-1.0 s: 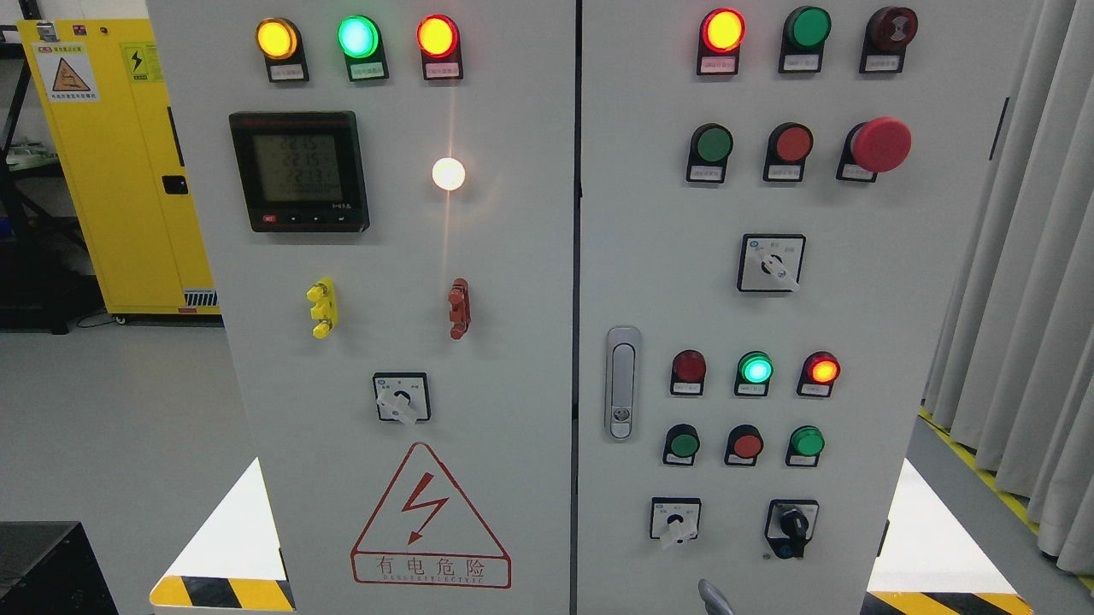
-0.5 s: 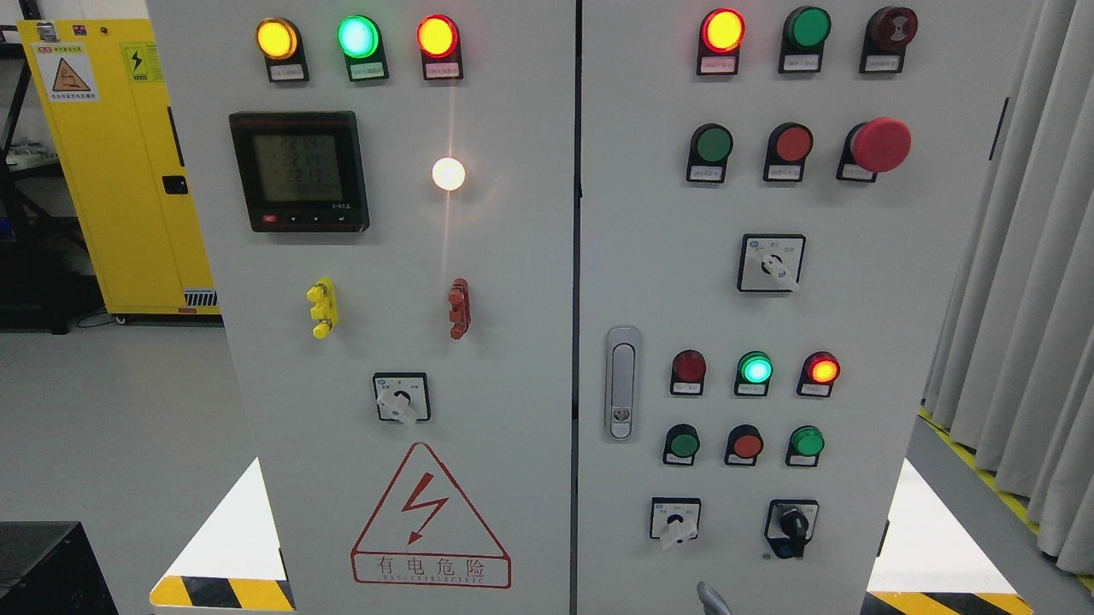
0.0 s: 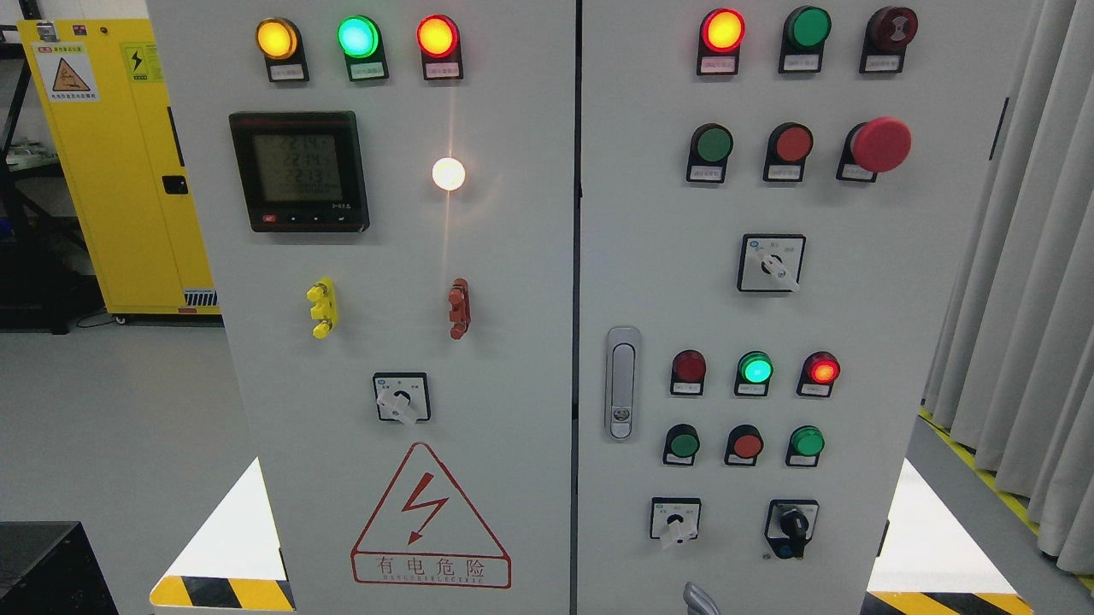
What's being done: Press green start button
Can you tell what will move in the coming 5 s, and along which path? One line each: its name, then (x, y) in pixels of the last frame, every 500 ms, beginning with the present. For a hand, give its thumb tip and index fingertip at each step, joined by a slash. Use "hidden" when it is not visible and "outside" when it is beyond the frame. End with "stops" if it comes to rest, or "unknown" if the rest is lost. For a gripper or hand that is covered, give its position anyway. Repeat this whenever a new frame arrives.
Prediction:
right robot hand: (692, 613)/(689, 586) (708, 613)/(707, 577) (707, 613)/(712, 543) (706, 596)/(710, 505) (704, 576)/(703, 484) (701, 556)/(695, 468) (698, 537)/(687, 452) (692, 533)/(682, 453) (691, 530)/(680, 451) stops

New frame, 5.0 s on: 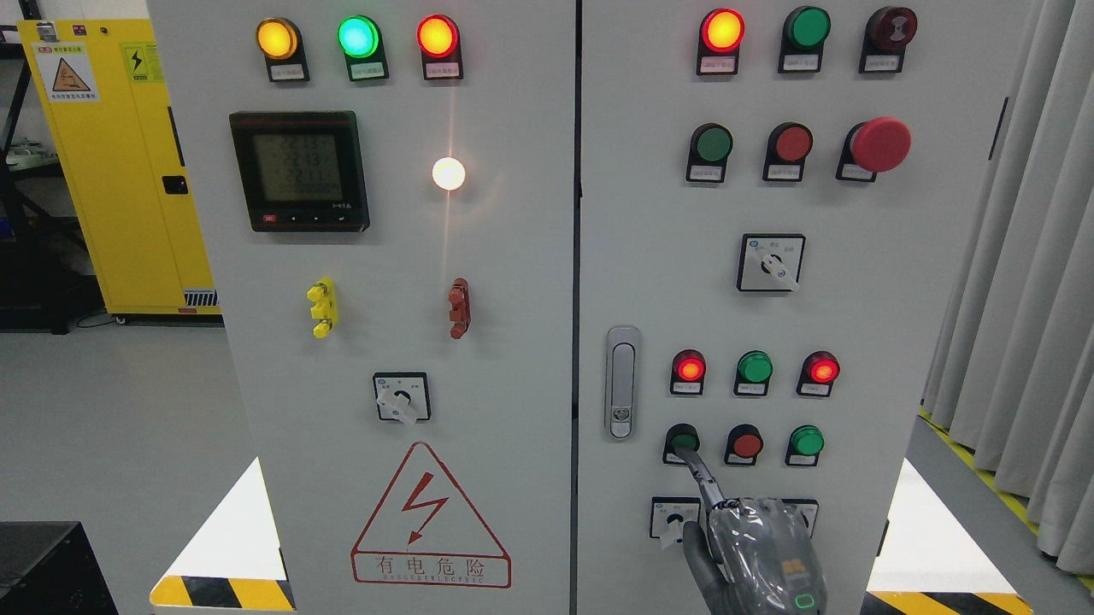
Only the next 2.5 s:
right robot hand: (689, 524)/(679, 449) (691, 521)/(685, 448) (692, 523)/(686, 448) (694, 524)/(689, 449) (689, 536)/(687, 453) (676, 541)/(704, 454)

